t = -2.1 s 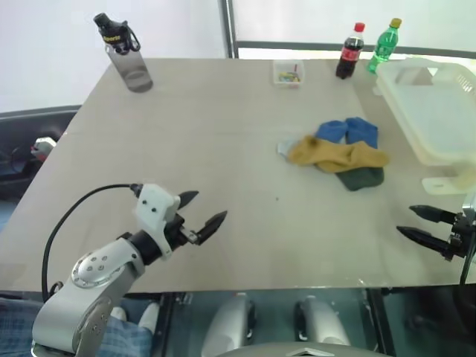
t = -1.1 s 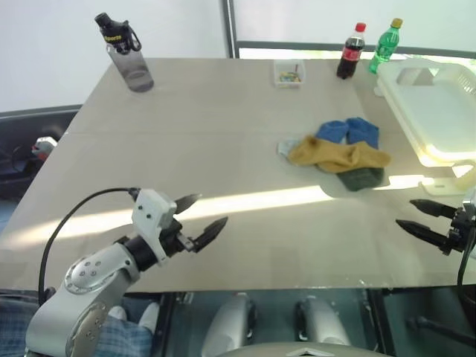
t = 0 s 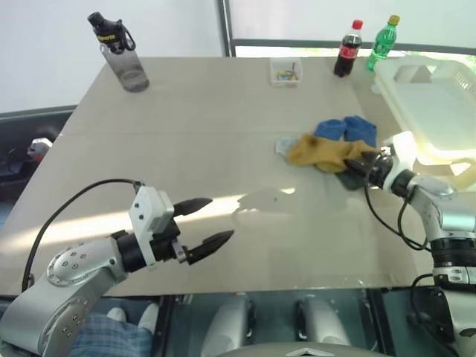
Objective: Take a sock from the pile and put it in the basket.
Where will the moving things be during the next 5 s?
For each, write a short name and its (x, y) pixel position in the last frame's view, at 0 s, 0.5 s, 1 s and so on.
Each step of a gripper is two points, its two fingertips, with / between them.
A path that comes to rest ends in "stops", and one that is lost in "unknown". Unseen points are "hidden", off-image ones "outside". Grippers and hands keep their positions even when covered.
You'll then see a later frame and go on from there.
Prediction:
mustard yellow sock: (326, 155) (318, 156) (315, 185) (308, 209) (294, 216) (284, 221) (276, 226) (267, 230) (268, 229) (278, 226) (301, 219)
left gripper: (213, 200)/(234, 231) (212, 202)/(234, 232) (216, 199)/(237, 230) (220, 199)/(240, 231) (221, 200)/(241, 232) (221, 202)/(241, 234) (222, 199)/(240, 233) (222, 199)/(240, 234) stops
right gripper: (362, 153)/(344, 161) (344, 160)/(341, 162) (343, 200)/(339, 202) (330, 217)/(326, 220) (303, 207)/(299, 210) (281, 204)/(275, 210) (266, 206)/(254, 221) (278, 212)/(269, 226) (298, 215)/(291, 225) (313, 216)/(310, 218) (341, 207)/(332, 217)

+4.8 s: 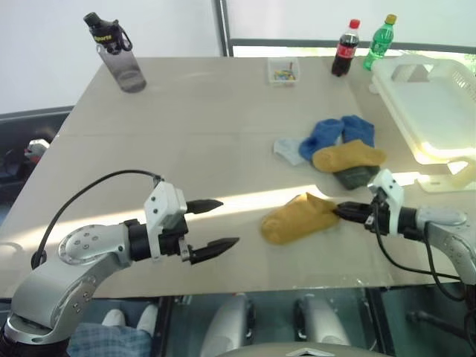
mustard yellow sock: (352, 156) (352, 156) (352, 156) (352, 156) (352, 156) (351, 156) (347, 155) (337, 158) (300, 173) (277, 180) (272, 181)
left gripper: (223, 203)/(239, 238) (225, 200)/(239, 235) (225, 201)/(240, 235) (226, 201)/(240, 235) (227, 199)/(241, 234) (226, 197)/(240, 232) (228, 196)/(241, 230) (225, 196)/(239, 230) (224, 195)/(239, 229) (224, 189)/(239, 221) (223, 173)/(241, 198)
right gripper: (337, 206)/(332, 211) (348, 208)/(332, 226) (343, 209)/(335, 218) (337, 213)/(334, 215) (331, 210)/(326, 214) (353, 188)/(341, 198) (332, 159)/(321, 169) (317, 163)/(313, 165) (280, 179)/(276, 181) (271, 179)/(263, 184) (303, 160)/(285, 173)

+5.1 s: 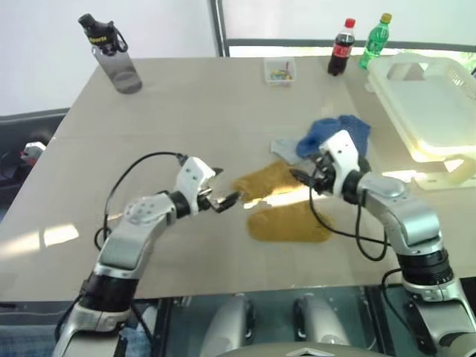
mustard yellow sock: (271, 181) (269, 181) (271, 177) (272, 176) (279, 177) (292, 209) (296, 219) stops
left gripper: (223, 170)/(242, 193) (237, 169)/(253, 193) (245, 182)/(248, 184) (246, 180)/(250, 183) (254, 179)/(258, 183) (256, 211)/(261, 215) (259, 218)/(265, 222) (262, 216)/(268, 220) (260, 210)/(275, 235) (248, 214)/(268, 223) (275, 214)/(280, 216)
right gripper: (309, 156)/(289, 171) (314, 168)/(296, 181) (309, 174)/(292, 184) (301, 177)/(298, 179) (307, 182)/(303, 185) (331, 211)/(326, 214) (337, 212)/(330, 220) (341, 197)/(326, 211) (322, 210)/(308, 225) (321, 208)/(307, 224) (318, 208)/(305, 224)

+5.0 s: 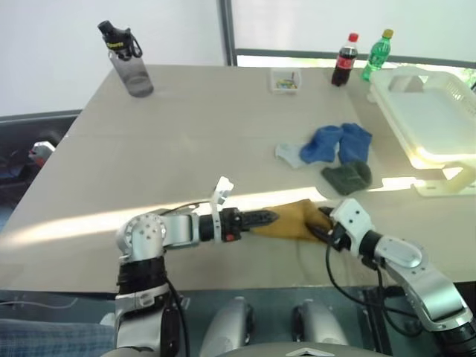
mustard yellow sock: (293, 223) (307, 222) (315, 222) (315, 224) (315, 225) (312, 224) (309, 223) (305, 222) (329, 203) (361, 180) (405, 142)
mustard yellow sock: (295, 219) (307, 219) (314, 219) (315, 221) (315, 222) (312, 221) (309, 220) (305, 219) (329, 201) (361, 178) (405, 140)
left gripper: (275, 214)/(280, 216) (287, 202)/(289, 199) (300, 200)/(303, 197) (310, 202)/(313, 199) (312, 204)/(315, 202) (299, 205)/(302, 202) (263, 188)/(276, 219) (265, 188)/(274, 220) (265, 178)/(277, 210) (265, 165)/(279, 198) (268, 153)/(285, 186)
right gripper: (318, 208)/(305, 224) (318, 208)/(306, 224) (329, 208)/(316, 228) (358, 198)/(344, 214) (332, 196)/(321, 213) (329, 203)/(308, 225) (324, 203)/(303, 225) (314, 216)/(303, 222) (333, 200)/(328, 203) (363, 176)/(359, 179) (405, 137)/(401, 139)

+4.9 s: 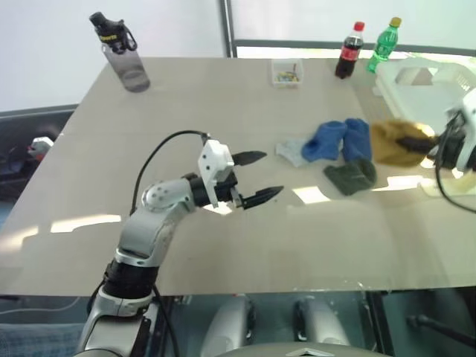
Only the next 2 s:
mustard yellow sock: (399, 144) (426, 137) (453, 130) stops
mustard yellow sock: (399, 141) (425, 134) (451, 127) stops
left gripper: (267, 154)/(284, 187) (271, 149)/(289, 182) (274, 144)/(293, 177) (269, 152)/(287, 184) (243, 159)/(263, 188)
right gripper: (399, 139)/(395, 141) (429, 127)/(425, 130) (459, 115)/(455, 119) (393, 149)/(379, 163) (400, 182)/(384, 205)

